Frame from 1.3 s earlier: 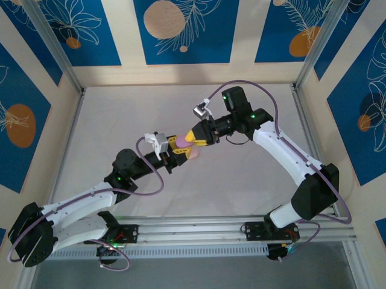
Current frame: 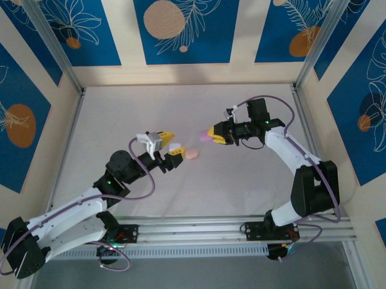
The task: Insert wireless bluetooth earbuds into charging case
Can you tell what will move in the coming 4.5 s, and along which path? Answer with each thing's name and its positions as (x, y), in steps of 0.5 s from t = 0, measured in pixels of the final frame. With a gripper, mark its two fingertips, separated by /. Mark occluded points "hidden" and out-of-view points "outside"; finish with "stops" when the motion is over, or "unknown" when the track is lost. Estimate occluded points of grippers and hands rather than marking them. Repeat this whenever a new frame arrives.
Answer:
purple oval earbud case: (207, 136) (208, 153) (209, 158) stops
robot's left gripper: (172, 135)/(183, 146) (167, 135)/(180, 146) (167, 136)/(180, 146) (167, 136)/(180, 146) (156, 135)/(175, 145) (114, 137)/(138, 137) (106, 142)/(129, 142) (115, 142)/(136, 144) (111, 138)/(132, 138) (111, 138)/(132, 138)
robot's right gripper: (210, 134)/(213, 137) (212, 152)/(216, 154) (213, 156)/(216, 159) (214, 157)/(221, 162) (237, 133)/(250, 137) (262, 137)/(280, 142) (246, 134)/(262, 134) (247, 135)/(266, 135) stops

